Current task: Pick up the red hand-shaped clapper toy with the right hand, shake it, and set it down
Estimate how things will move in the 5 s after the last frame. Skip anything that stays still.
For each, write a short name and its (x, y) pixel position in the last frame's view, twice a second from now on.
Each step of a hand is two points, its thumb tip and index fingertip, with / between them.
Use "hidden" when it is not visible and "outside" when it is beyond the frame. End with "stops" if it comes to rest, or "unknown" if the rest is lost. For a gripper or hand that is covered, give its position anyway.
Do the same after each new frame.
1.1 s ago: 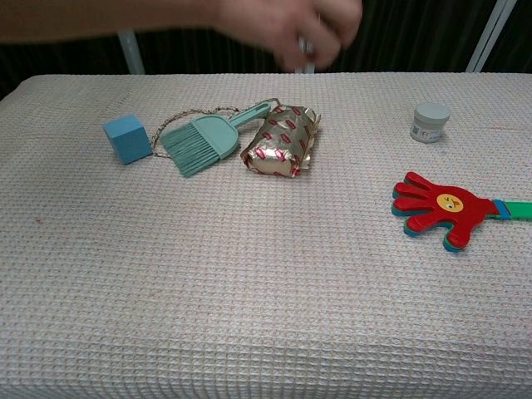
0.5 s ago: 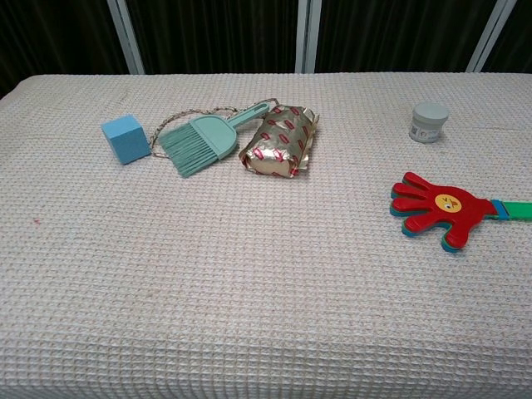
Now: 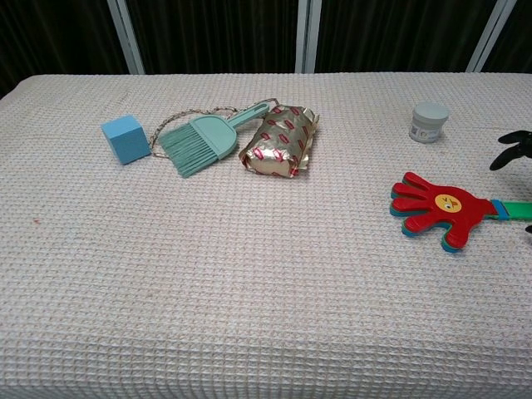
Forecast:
red hand-shaped clapper toy: (454, 209) (454, 209) (454, 210) (454, 208) (454, 187) (454, 133) (463, 96) (472, 43) (445, 101) (462, 84) (487, 21)
right robot hand: (526, 229)/(491, 169) (496, 225)/(471, 184) (485, 219)/(466, 192) (485, 209)/(470, 190) (486, 188)/(472, 168) (490, 144)/(480, 120) (498, 122)/(495, 97) (500, 83)/(500, 57) (483, 121)/(476, 98) (489, 97)/(484, 76) (492, 40)/(498, 22)

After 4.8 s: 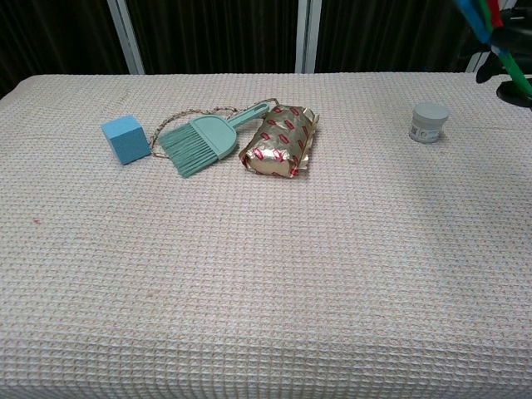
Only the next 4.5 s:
red hand-shaped clapper toy: (485, 12) (490, 35) (443, 110) (457, 66) hidden (441, 102) (447, 144) (460, 113) (455, 169) (453, 206)
right robot hand: (491, 37)/(495, 17) (494, 46)/(501, 31) (469, 119)/(461, 100) (476, 82)/(473, 59) outside (486, 118)/(465, 95) (490, 143)/(475, 124) (503, 127)/(492, 103) (493, 174)/(480, 153) (493, 199)/(465, 140)

